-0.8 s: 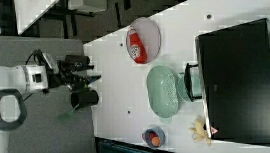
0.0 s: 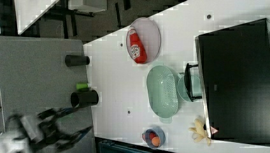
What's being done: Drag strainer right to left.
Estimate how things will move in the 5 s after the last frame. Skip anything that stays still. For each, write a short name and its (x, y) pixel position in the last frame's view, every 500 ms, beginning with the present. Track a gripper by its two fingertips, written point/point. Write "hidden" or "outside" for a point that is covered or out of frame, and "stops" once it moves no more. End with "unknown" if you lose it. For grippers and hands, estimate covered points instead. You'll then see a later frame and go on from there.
green oval strainer: (163, 92) (163, 92) (163, 92) (161, 92) (158, 92) (154, 92) (147, 92) (138, 91) (129, 90) (124, 91) (119, 92)
robot gripper: (78, 108)/(93, 126) (109, 96)/(119, 113) (139, 84)/(145, 101) (151, 80)/(155, 97) (151, 82)/(155, 98) (150, 84)/(153, 100) (142, 83)/(145, 99) (135, 83)/(137, 98) (129, 82)/(130, 96) (124, 83)/(125, 97) (119, 84)/(120, 98)

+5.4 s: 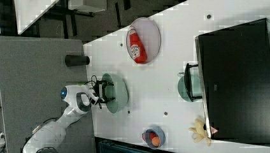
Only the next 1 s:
robot gripper: (114, 85)/(116, 98) (112, 88)/(114, 101) (111, 90)/(113, 104)

